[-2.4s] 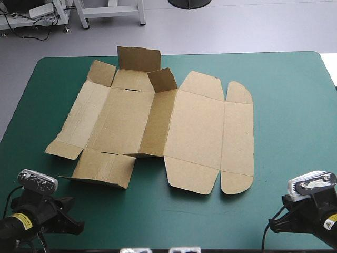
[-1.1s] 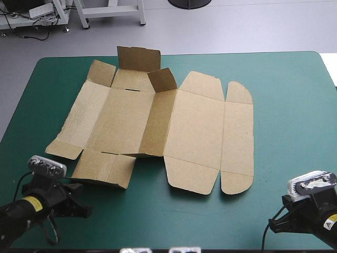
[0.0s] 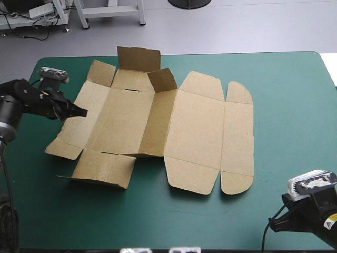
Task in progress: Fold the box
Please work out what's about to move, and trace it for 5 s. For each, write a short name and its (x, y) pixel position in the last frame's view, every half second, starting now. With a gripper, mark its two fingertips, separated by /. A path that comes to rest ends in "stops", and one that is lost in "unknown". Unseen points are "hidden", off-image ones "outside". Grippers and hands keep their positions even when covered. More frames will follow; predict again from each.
brown cardboard box: (156, 125) (156, 125) (156, 125) (158, 125) (160, 125) (162, 125) (162, 125) (167, 124) (167, 115) (169, 124) (175, 152)
left gripper: (72, 102)/(73, 104) (50, 103)/(51, 106) (46, 99)/(49, 116) (55, 104)/(54, 120) (72, 107)/(68, 122) (89, 111)/(83, 125) (91, 117)/(84, 129) (93, 117)/(91, 121) (90, 103)/(88, 106) (101, 98)/(100, 100) (129, 103)/(127, 103)
right gripper: (283, 198)/(284, 196) (283, 195)/(284, 192) (278, 194)/(280, 192) (277, 194)/(279, 191) (277, 194)/(279, 191) (277, 193)/(279, 191) (277, 193)/(279, 191) (276, 194)/(277, 192) (274, 194)/(276, 192) (275, 187)/(276, 184) (278, 173)/(280, 170)

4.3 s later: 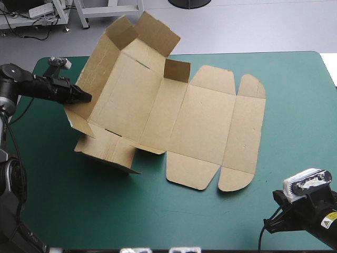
brown cardboard box: (167, 110) (172, 138) (177, 166) (175, 175) (171, 179) (168, 180) (168, 177) (168, 177) stops
left gripper: (87, 95)/(86, 99) (115, 100)/(114, 101) (142, 105)/(141, 104) (145, 110)/(143, 110) (141, 116)/(140, 118) (139, 116)/(138, 120) (139, 111)/(138, 114) (139, 111)/(138, 114) (138, 111)/(138, 114) (140, 113)/(139, 116) (140, 113)/(139, 116)
right gripper: (273, 194)/(275, 191) (276, 180)/(278, 177) (279, 166)/(281, 163) (280, 146)/(282, 143) (280, 124)/(282, 121) (273, 104)/(275, 101) (257, 87)/(258, 84) (241, 103)/(241, 101) (232, 120)/(233, 117) (226, 139)/(226, 136) (229, 138)/(229, 136)

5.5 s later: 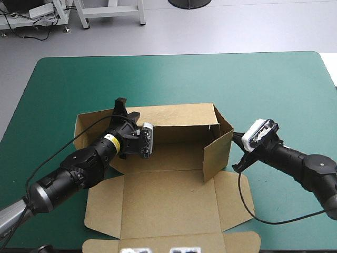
brown cardboard box: (166, 178) (166, 178) (166, 178) (165, 178) (166, 179) (167, 182) (169, 185) stops
left gripper: (140, 113)/(139, 116) (140, 113)/(139, 116) (140, 113)/(139, 116) (140, 113)/(139, 116) (143, 116)/(142, 120) (149, 121)/(149, 129) (156, 127)/(156, 139) (163, 139)/(162, 154) (164, 149)/(167, 167) (131, 124)/(145, 135) (80, 85)/(107, 86)
right gripper: (231, 137)/(232, 134) (231, 138)/(231, 133) (223, 143)/(228, 133) (211, 149)/(222, 134) (205, 150)/(218, 134) (205, 143)/(214, 132) (205, 137)/(211, 130) (205, 134)/(209, 129) stops

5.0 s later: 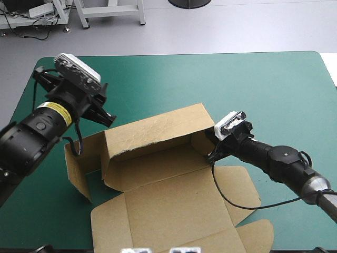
brown cardboard box: (169, 187) (169, 187) (172, 185) (179, 183) (186, 182) (190, 179) (194, 176) (194, 176) (194, 176) (196, 178) (199, 151)
left gripper: (79, 84)/(106, 84) (60, 89)/(79, 96) (49, 84)/(67, 90) (51, 87)/(69, 93) (53, 89)/(70, 95) (55, 90)/(71, 95) (56, 89)/(73, 94) (57, 88)/(74, 93) (57, 87)/(74, 92) (58, 87)/(75, 93) (54, 81)/(71, 87)
right gripper: (205, 134)/(208, 130) (205, 134)/(208, 130) (208, 131)/(212, 127) (221, 129)/(224, 125) (233, 126)/(237, 123) (229, 117)/(235, 114) (215, 104)/(225, 101) (211, 110)/(222, 105) (210, 123)/(223, 118) (209, 121)/(215, 117) (229, 92)/(233, 89)

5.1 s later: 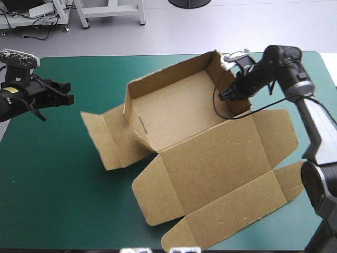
brown cardboard box: (200, 148) (210, 131) (220, 114) (211, 114) (207, 113) (197, 113) (185, 114) (172, 115) (163, 111) (154, 108) (153, 110)
left gripper: (54, 81)/(71, 86) (62, 86)/(78, 92) (71, 92)/(85, 98) (94, 90)/(97, 102) (113, 86)/(118, 98) (118, 84)/(123, 94) (121, 81)/(126, 91) (112, 81)/(119, 88) (102, 73)/(115, 77) (95, 66)/(111, 67) (93, 67)/(105, 67)
right gripper: (231, 89)/(235, 86) (255, 76)/(260, 73) (277, 63)/(283, 60) (269, 62)/(275, 59) (262, 63)/(268, 60) (246, 64)/(251, 61) (228, 65)/(233, 62) (212, 66)/(217, 64) (203, 66)/(208, 64) (195, 66)/(200, 64) (193, 68)/(199, 66)

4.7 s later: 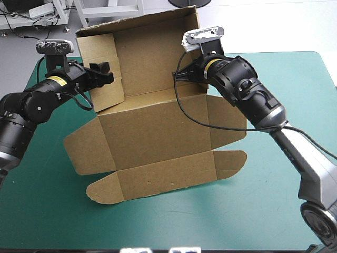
brown cardboard box: (150, 107) (156, 113) (170, 142) (168, 153) (168, 158) (172, 158) (173, 163) (174, 167) (179, 168) stops
left gripper: (92, 65)/(108, 65) (95, 68)/(103, 68) (103, 89)/(108, 90) (99, 92)/(108, 94) (104, 99)/(114, 100) (112, 103)/(124, 104) (120, 109)/(130, 108) (124, 112)/(133, 111) (126, 116)/(135, 115) (121, 114)/(138, 118) (117, 113)/(140, 120)
right gripper: (191, 65)/(196, 64) (196, 70)/(201, 68) (208, 87)/(213, 86) (206, 93)/(212, 92) (204, 101)/(209, 100) (206, 102)/(212, 101) (207, 111)/(212, 109) (206, 114)/(211, 113) (203, 117)/(213, 114) (199, 120)/(215, 114) (195, 122)/(216, 113)

